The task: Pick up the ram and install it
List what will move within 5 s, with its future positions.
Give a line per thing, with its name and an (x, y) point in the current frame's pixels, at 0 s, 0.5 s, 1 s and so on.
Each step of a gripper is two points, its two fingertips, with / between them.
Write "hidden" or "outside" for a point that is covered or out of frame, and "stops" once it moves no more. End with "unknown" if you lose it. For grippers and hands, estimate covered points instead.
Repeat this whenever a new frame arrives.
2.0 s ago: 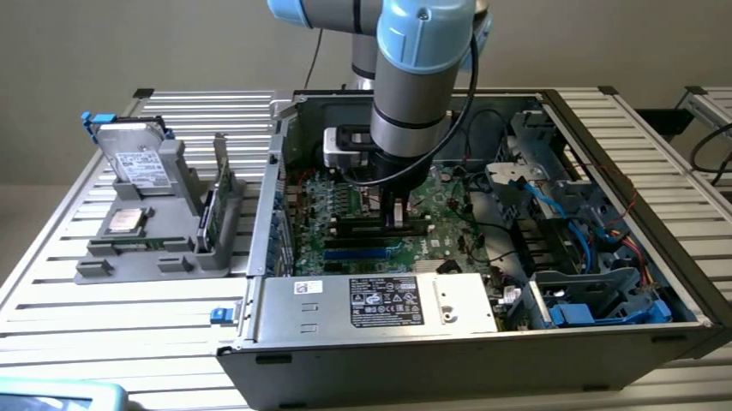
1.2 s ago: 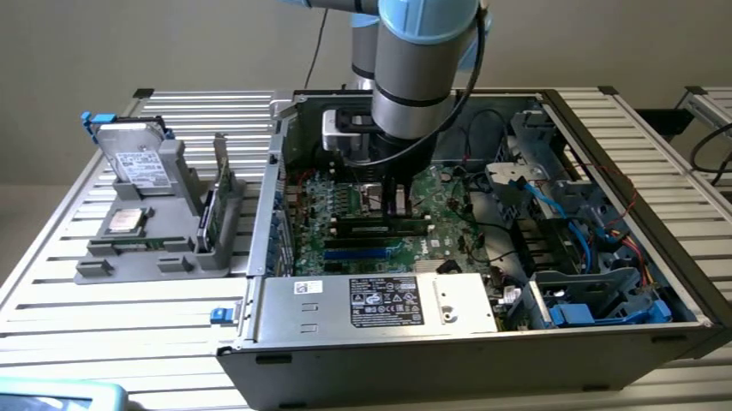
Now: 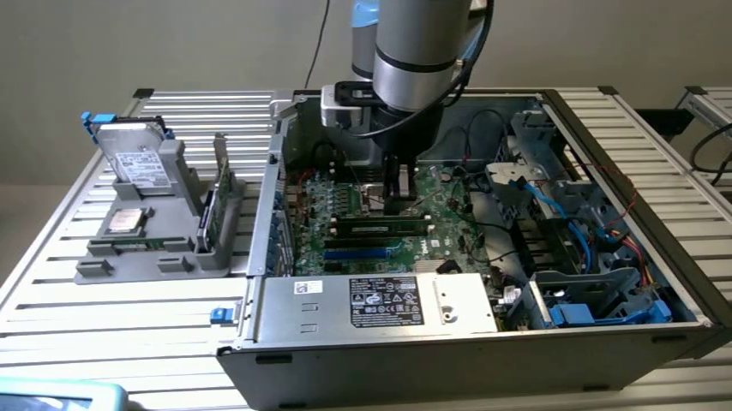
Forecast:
gripper: (391, 203)/(392, 218) (391, 203)/(392, 218) (391, 203)/(392, 218) (391, 204)/(392, 217) (391, 210)/(391, 211) (391, 211)/(391, 212) (398, 215)/(398, 216) (406, 219)/(406, 219) (405, 221)/(405, 221) stops

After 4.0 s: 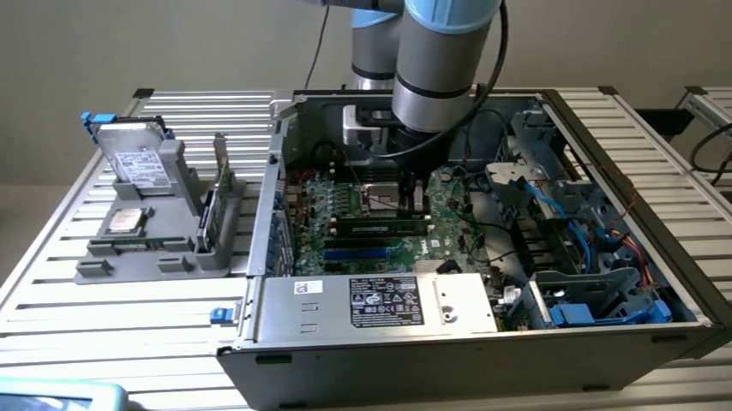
gripper: (405, 221)/(405, 221) (404, 224)/(404, 224) (403, 227)/(403, 227) (402, 227)/(402, 227) (402, 220)/(402, 220) (398, 217)/(398, 217) (393, 215)/(393, 216) (386, 218)/(386, 219) (378, 222)/(378, 222) stops

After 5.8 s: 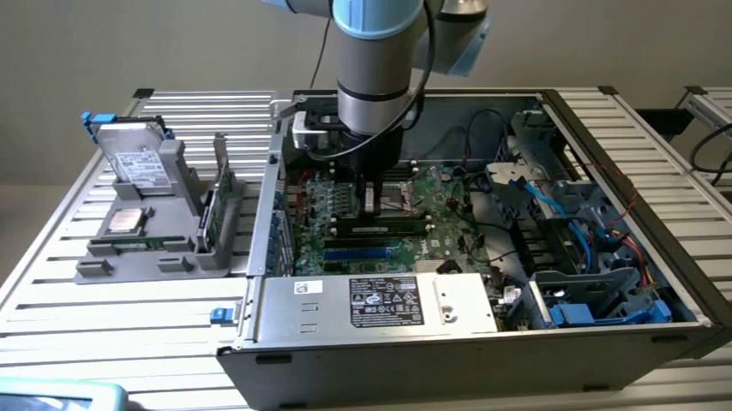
gripper: (367, 225)/(367, 226) (365, 227)/(365, 227) (365, 218)/(365, 218) (367, 207)/(367, 208) (375, 197)/(375, 197) (384, 197)/(384, 197) stops

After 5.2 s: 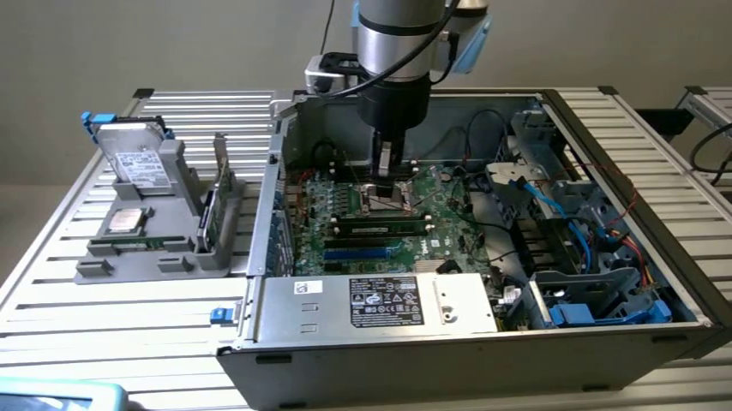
gripper: (385, 198)/(385, 199) (385, 198)/(385, 199) (386, 193)/(385, 193) (386, 185)/(386, 186) (387, 179)/(387, 179) (387, 172)/(387, 172) stops

